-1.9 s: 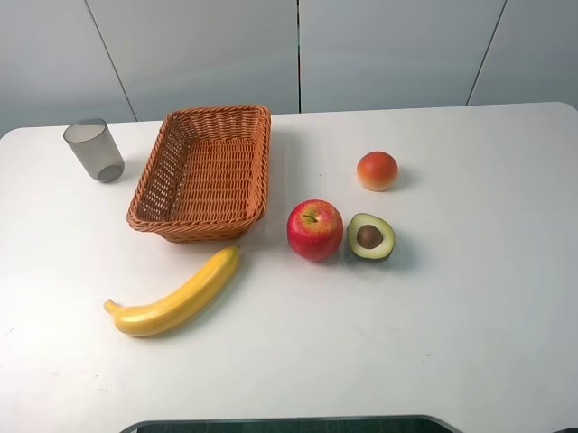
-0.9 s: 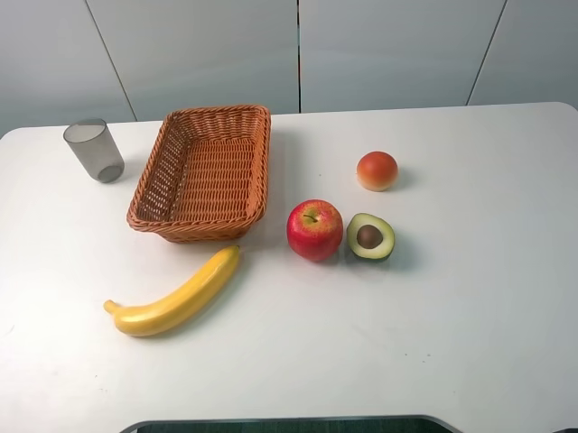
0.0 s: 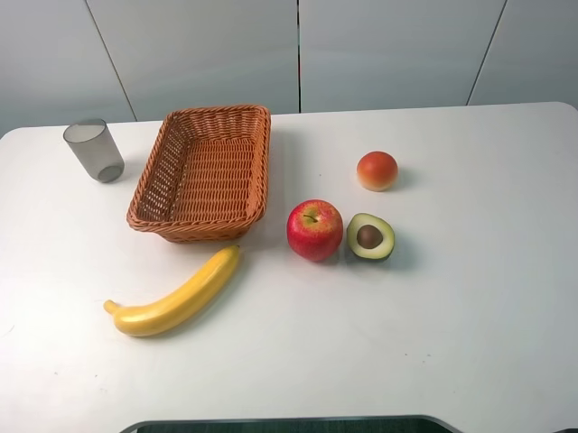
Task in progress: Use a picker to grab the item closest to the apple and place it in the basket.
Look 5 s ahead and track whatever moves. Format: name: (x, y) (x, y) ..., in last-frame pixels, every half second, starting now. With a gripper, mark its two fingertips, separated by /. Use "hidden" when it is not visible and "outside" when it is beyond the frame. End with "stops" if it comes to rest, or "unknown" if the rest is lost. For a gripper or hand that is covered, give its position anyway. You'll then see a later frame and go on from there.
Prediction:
halved avocado: (370, 236) (370, 236) (370, 236) (370, 236) (370, 236) (370, 236) (370, 236) (371, 235) (372, 235) (387, 220) (397, 173)
black robot gripper: outside (479, 197)/(515, 158) (400, 253)/(424, 203) (367, 262)/(391, 211) (359, 267)/(382, 215) (356, 269)/(380, 216) (355, 270)/(379, 216) (360, 265)/(378, 220) (364, 262)/(377, 222) (379, 250)/(393, 208) (384, 204)/(403, 163)

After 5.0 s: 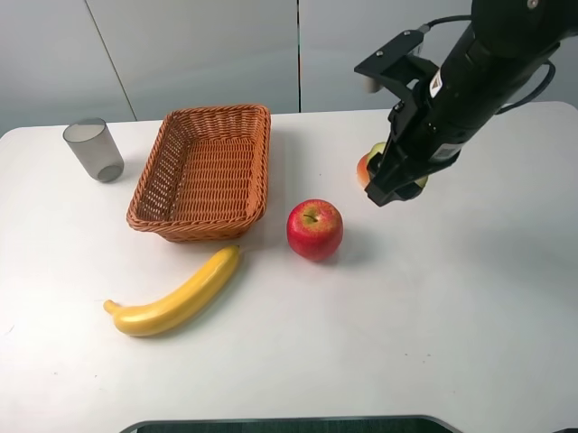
halved avocado: (397, 169) (307, 147) (218, 124) (202, 137) (213, 160) (216, 167) stops
black robot gripper: (385, 200)/(404, 159) (292, 176)/(318, 139) (200, 151)/(233, 118) (185, 159)/(217, 131) (197, 179)/(227, 153) (210, 180)/(253, 152) (249, 163)/(301, 141) (288, 147)/(349, 129) (387, 149)/(457, 141) (511, 170)/(576, 170) outside

